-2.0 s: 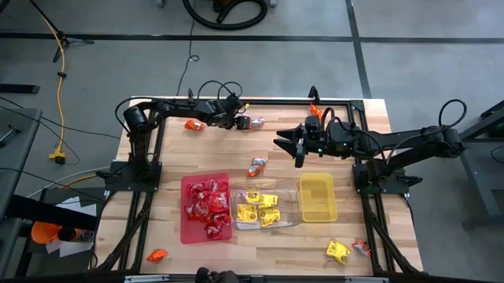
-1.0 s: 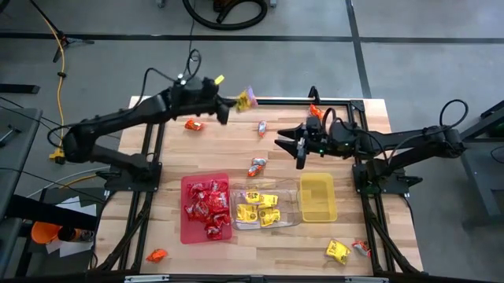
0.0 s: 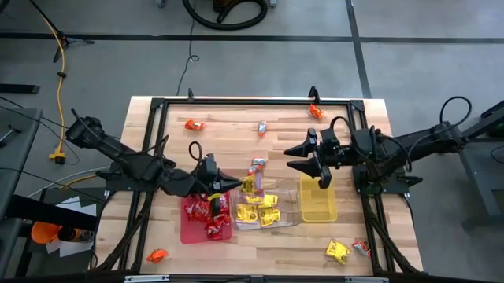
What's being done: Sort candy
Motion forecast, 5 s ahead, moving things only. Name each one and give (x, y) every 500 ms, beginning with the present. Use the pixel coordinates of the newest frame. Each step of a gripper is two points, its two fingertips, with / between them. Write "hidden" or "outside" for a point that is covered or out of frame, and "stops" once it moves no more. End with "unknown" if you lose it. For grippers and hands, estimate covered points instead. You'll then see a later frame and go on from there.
yellow and purple candy packet: (251, 183) (252, 189) (250, 196) stops
yellow and purple candy packet: (338, 252) (338, 252) (338, 252) (338, 252) hidden hidden hidden (297, 216) (269, 198) (268, 199) (282, 198)
robot's left gripper: (242, 183)/(242, 183) (243, 186)/(243, 186) (247, 169)/(248, 179) (232, 147)/(235, 159) (232, 144)/(237, 153) (232, 142)/(237, 151) (232, 141)/(236, 151) (235, 156)/(237, 166) (232, 160)/(234, 171) stops
robot's right gripper: (287, 163)/(285, 153) (287, 159)/(285, 150) (288, 165)/(286, 155) (304, 213)/(301, 207) (335, 257)/(340, 249) (336, 251)/(342, 244) (341, 249)/(341, 248) (293, 203)/(293, 203) (274, 196)/(274, 196) (274, 198)/(274, 196) (275, 201)/(273, 188)

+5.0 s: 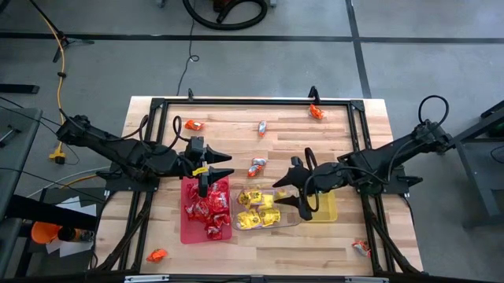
silver and orange candy: (259, 162) (259, 162) (259, 162) (259, 162) hidden hidden hidden (273, 163) (313, 192) (319, 195) hidden
robot's left gripper: (232, 159)/(234, 170) (232, 159)/(234, 170) (230, 158)/(232, 170) (210, 142)/(213, 153) (211, 144)/(214, 156) (210, 144)/(213, 155) (210, 144)/(213, 154) (210, 141)/(214, 151) stops
robot's right gripper: (275, 201)/(273, 188) (273, 199)/(272, 184) (266, 173)/(269, 162) (253, 146)/(261, 141) (255, 160)/(264, 157) (257, 162)/(262, 160) (257, 157)/(257, 157) (277, 158)/(277, 158) (318, 189)/(318, 189) (322, 194)/(323, 193) (306, 199)/(310, 194)

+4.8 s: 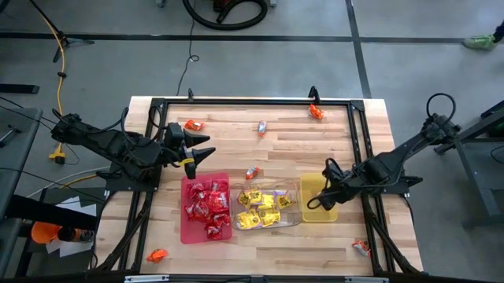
orange wrapped candy: (157, 255) (157, 255) (157, 255) (157, 255) hidden hidden hidden hidden (234, 164) (258, 181) (283, 183)
robot's left gripper: (210, 138)/(215, 148) (211, 140)/(216, 150) (216, 152)/(219, 160) (171, 242)/(174, 252) (151, 252)/(157, 262) (155, 253)/(159, 261) (153, 250)/(153, 250) (200, 185)/(200, 185) (236, 166)/(236, 166) (254, 182)/(254, 182) (281, 180)/(281, 180)
robot's right gripper: (320, 198)/(325, 193) (296, 184)/(293, 174) (290, 169)/(290, 157) (286, 173)/(287, 162) (284, 168)/(285, 158) (283, 168)/(284, 158) (283, 169)/(284, 158) (284, 169)/(284, 159) (282, 174)/(280, 162) (278, 178)/(277, 165) (291, 169)/(289, 156)

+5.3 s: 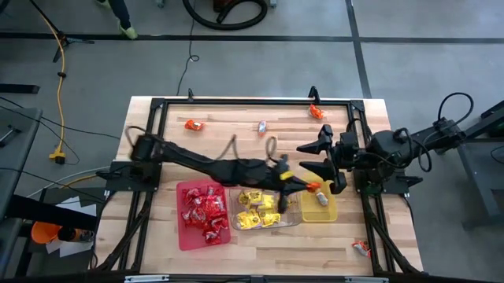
orange and silver candy: (361, 248) (361, 248) (361, 248) (361, 248) (361, 248) (361, 248) (361, 248) (361, 248) (350, 243) (323, 231) (323, 205)
robot's left gripper: (310, 187)/(310, 187) (316, 189)/(316, 193) (303, 176)/(303, 187) (253, 162)/(253, 173) (235, 155)/(237, 165) stops
robot's right gripper: (300, 163)/(297, 150) (300, 164)/(297, 150) (300, 164)/(297, 151) (299, 164)/(297, 150) (298, 163)/(296, 151) (314, 229)/(314, 222) (355, 251)/(360, 242) (357, 250)/(362, 241) (360, 248)/(361, 246) (322, 231)/(322, 231) (323, 195)/(323, 195)

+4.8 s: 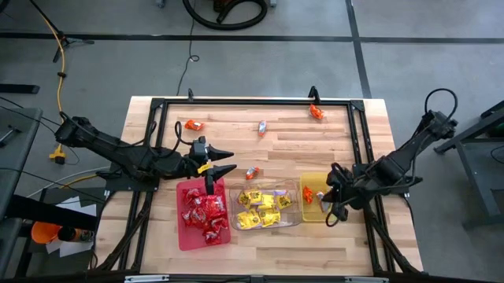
orange and silver candy: (324, 205) (320, 204) (310, 210) stops
orange wrapped candy: (194, 125) (194, 125) (194, 125) (194, 125) (194, 125) hidden (194, 125) (194, 125) (193, 126) hidden (224, 101)
robot's left gripper: (234, 155)/(236, 166) (234, 156)/(236, 166) (234, 156)/(236, 166) (234, 163)/(234, 173) (224, 157)/(223, 169) (222, 119)/(228, 125) (193, 109)/(202, 112) (193, 121)/(201, 126) (194, 123)/(201, 128) (203, 125)/(203, 126) (223, 97)/(223, 97)
robot's right gripper: (322, 201)/(322, 200) (319, 192)/(319, 192) (316, 200)/(321, 191) (279, 189)/(281, 176) (272, 163)/(274, 150) (269, 131)/(275, 121) (275, 98)/(280, 91) (277, 95)/(282, 88) (278, 91)/(285, 86) (278, 92)/(285, 86) (274, 108)/(278, 99)

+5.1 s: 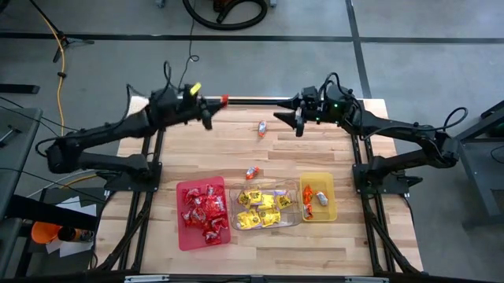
orange wrapped candy: (224, 101) (231, 145) (231, 161) (250, 164) (313, 183) (317, 189) (314, 191) (311, 191) (312, 190) (313, 192) (313, 195)
robot's left gripper: (226, 102)/(226, 103) (231, 147)/(231, 147) (231, 165)/(231, 165) (250, 166)/(250, 166) (312, 189)/(312, 189) (317, 193)/(317, 197) (316, 193)/(315, 205) (310, 189)/(309, 201) (313, 189)/(312, 201) (306, 185)/(305, 197) (267, 136)/(269, 147)
robot's right gripper: (274, 113)/(276, 103) (273, 141)/(269, 132) (269, 163)/(266, 151) (280, 160)/(276, 147) (300, 147)/(296, 132) (298, 148)/(295, 134) (298, 149)/(295, 135) (302, 175)/(301, 164) (315, 162)/(314, 152) (317, 167)/(318, 157) (315, 163)/(317, 152)

